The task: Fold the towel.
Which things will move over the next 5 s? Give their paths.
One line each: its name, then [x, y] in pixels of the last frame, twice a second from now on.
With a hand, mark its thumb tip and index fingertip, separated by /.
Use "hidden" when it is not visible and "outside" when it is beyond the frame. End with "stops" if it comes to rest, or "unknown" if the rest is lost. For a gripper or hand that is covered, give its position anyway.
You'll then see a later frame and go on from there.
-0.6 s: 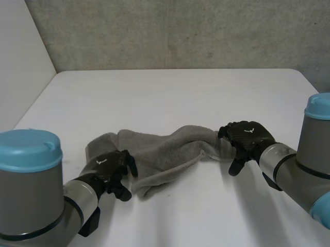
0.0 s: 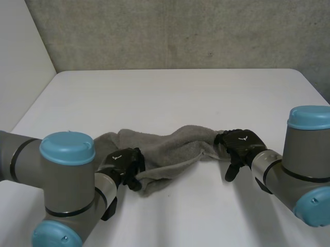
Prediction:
grey towel: [157, 156] [160, 106] [162, 77] [158, 127] [160, 139] [160, 140] [160, 140] [160, 139] [165, 137] [176, 140] [177, 77]
left hand: [137, 187]/[142, 171] [114, 95]/[120, 82] [99, 44]/[105, 33] [112, 159]/[121, 142] [99, 177]/[111, 142] [85, 173]/[95, 145] [85, 150]/[99, 131] [84, 158]/[98, 140] [56, 151]/[67, 136] [40, 127]/[51, 111] outside
right hand: [228, 179]/[216, 143] [240, 92]/[231, 69] [249, 44]/[242, 30] [243, 148]/[233, 132] [257, 158]/[247, 143] [255, 161]/[246, 146] [254, 163]/[245, 148] [257, 162]/[247, 147] [278, 152]/[264, 134] [298, 129]/[278, 105] outside

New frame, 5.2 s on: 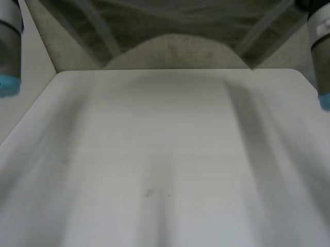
grey towel: [173, 20] [168, 123] [175, 150] [171, 129] [174, 136] [174, 136] [224, 145] [203, 146] [186, 147] [180, 150] [171, 152]
left hand: outside [77, 143]/[84, 132] [55, 153]/[64, 140] [78, 119]/[82, 104] [84, 129]/[87, 86] [91, 152]/[94, 105] [91, 152]/[94, 105] [93, 154]/[96, 107] [95, 156]/[99, 109] [98, 158]/[103, 111] [107, 155]/[113, 106]
right hand: outside [255, 148]/[238, 126] [277, 152]/[255, 131] [246, 107]/[236, 87] [257, 132]/[246, 94] [270, 156]/[264, 142] outside outside [188, 147]/[165, 112] [190, 144]/[173, 115] [164, 166]/[144, 131]

